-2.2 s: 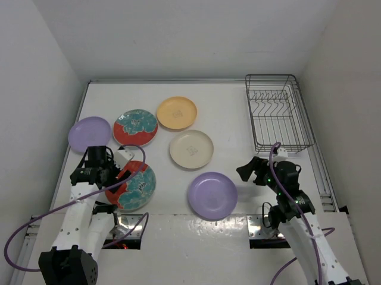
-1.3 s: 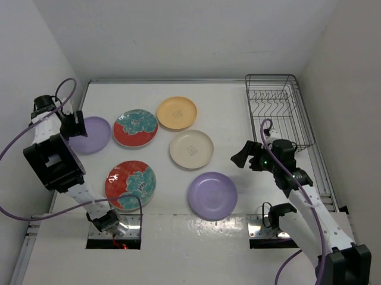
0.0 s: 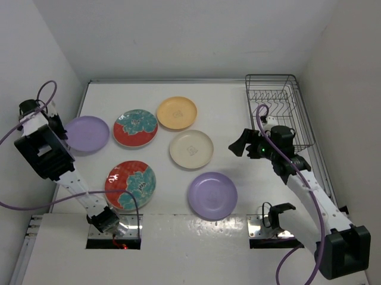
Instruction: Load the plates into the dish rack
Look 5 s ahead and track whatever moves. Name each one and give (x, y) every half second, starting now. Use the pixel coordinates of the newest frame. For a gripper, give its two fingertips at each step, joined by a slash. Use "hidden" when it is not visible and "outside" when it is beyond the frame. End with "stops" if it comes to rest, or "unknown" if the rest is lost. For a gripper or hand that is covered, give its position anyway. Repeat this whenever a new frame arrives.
purple plate: (86, 134) (150, 101) (165, 113) (178, 108) (246, 80) (286, 75) (293, 86) (293, 89) (300, 87) (295, 92) (292, 95)
robot's left gripper: (66, 137)/(66, 137) (123, 80)/(123, 80) (147, 100)/(147, 100) (143, 102)/(152, 107) (118, 97)/(136, 103) (115, 104)/(132, 109) stops
robot's right gripper: (230, 146)/(245, 147) (212, 125)/(227, 124) (187, 120)/(200, 120) (187, 119)/(187, 119) (277, 64)/(279, 64) (303, 87)/(304, 87) (307, 87)/(308, 87) (302, 96)/(303, 96) (314, 82)/(315, 83) (307, 96)/(307, 96) (305, 103)/(306, 103)

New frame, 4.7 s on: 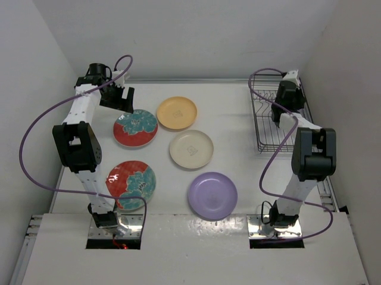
purple plate: (213, 195) (213, 195) (213, 195) (213, 195) (213, 195) (211, 194) (230, 139) (271, 82) (290, 82) (288, 91) (286, 97)
robot's left gripper: (115, 107)/(132, 111) (116, 107)/(132, 111) (116, 107)/(132, 112) (116, 105)/(133, 110) (103, 127)/(122, 134) (95, 144)/(115, 152) (95, 135)/(114, 143) (97, 127)/(115, 135) (100, 127)/(118, 134) stops
robot's right gripper: (304, 100)/(305, 100) (304, 105)/(305, 105) (297, 104)/(314, 106) (278, 97)/(296, 100) (225, 183)/(241, 182) (234, 191)/(234, 191) (231, 145)/(231, 145) (295, 77)/(295, 77) (302, 65)/(302, 65) (298, 86)/(298, 86) (289, 98)/(293, 97)

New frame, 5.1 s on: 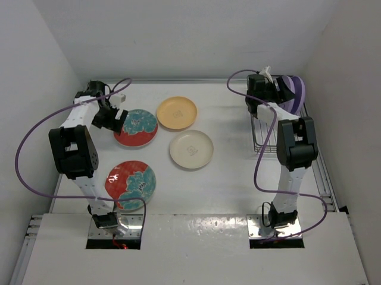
cream plate: (191, 149) (191, 149) (191, 149) (191, 151) (237, 93) hidden (291, 80) (282, 95) (278, 98) (283, 98) (283, 98)
robot's left gripper: (101, 127)/(119, 134) (89, 101)/(110, 107) (97, 115)/(116, 119) (110, 125)/(127, 131) (113, 131)/(130, 139) (81, 137)/(101, 139) (81, 139)/(101, 140) (82, 138)/(102, 139) (83, 136)/(102, 137) (83, 136)/(102, 137) (88, 135)/(107, 136)
robot's right gripper: (284, 99)/(296, 96) (264, 93)/(286, 92) (208, 153)/(220, 153) (213, 152)/(213, 152) (255, 98)/(255, 98) (305, 78)/(305, 78) (305, 72)/(305, 72) (291, 88)/(291, 88) (281, 102)/(288, 99) (290, 89)/(310, 88) (211, 104)/(226, 106)

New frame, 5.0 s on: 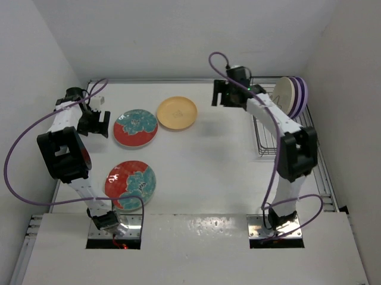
orange plate: (177, 113) (177, 113) (185, 111) (258, 61) (273, 74) (281, 89) (279, 90) (278, 91) (280, 92) (280, 96) (280, 99)
robot's right gripper: (215, 102)/(230, 103) (193, 117)/(200, 119) (202, 115)/(202, 115) (280, 56)/(280, 56) (297, 82)/(297, 82) (291, 82)/(291, 82) (295, 76)/(295, 76) (287, 85)/(287, 85) (288, 90)/(288, 90) (284, 89)/(284, 89) (283, 92)/(283, 92)

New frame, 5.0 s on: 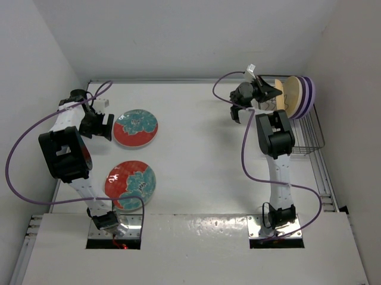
orange plate: (280, 100) (279, 97) (280, 98) (284, 100) (280, 126) stops
robot's left gripper: (92, 137)/(110, 139) (92, 137)/(110, 139) (92, 137)/(110, 139) (92, 137)/(110, 139) (92, 137)/(110, 139) (95, 130)/(113, 133) (97, 128)/(115, 132) (98, 131)/(116, 135) stops
robot's right gripper: (283, 92)/(283, 92) (279, 95)/(284, 89) (280, 89)/(286, 83) (290, 74)/(296, 67) (289, 75)/(295, 68) (248, 81)/(255, 73) (234, 55)/(256, 43) (263, 116)/(280, 126) (300, 128)/(314, 138) (294, 138)/(298, 141) (299, 136)/(299, 136)

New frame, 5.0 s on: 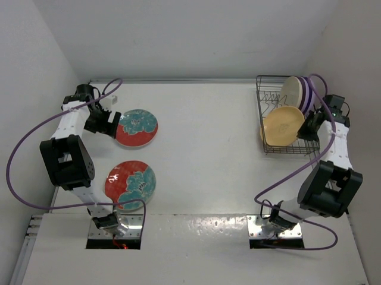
orange plate: (282, 126) (285, 108) (293, 96) (297, 87) (294, 88) (293, 94) (289, 94) (296, 89) (290, 94) (284, 98) (285, 97)
robot's right gripper: (299, 136)/(299, 136) (309, 114)/(309, 114) (320, 92)/(320, 92) (309, 82)/(309, 82) (309, 82)/(309, 82) (306, 89)/(306, 89) (303, 88)/(303, 88) (306, 79)/(306, 79) (300, 85)/(300, 85) (292, 94)/(292, 94) (279, 104)/(293, 100)

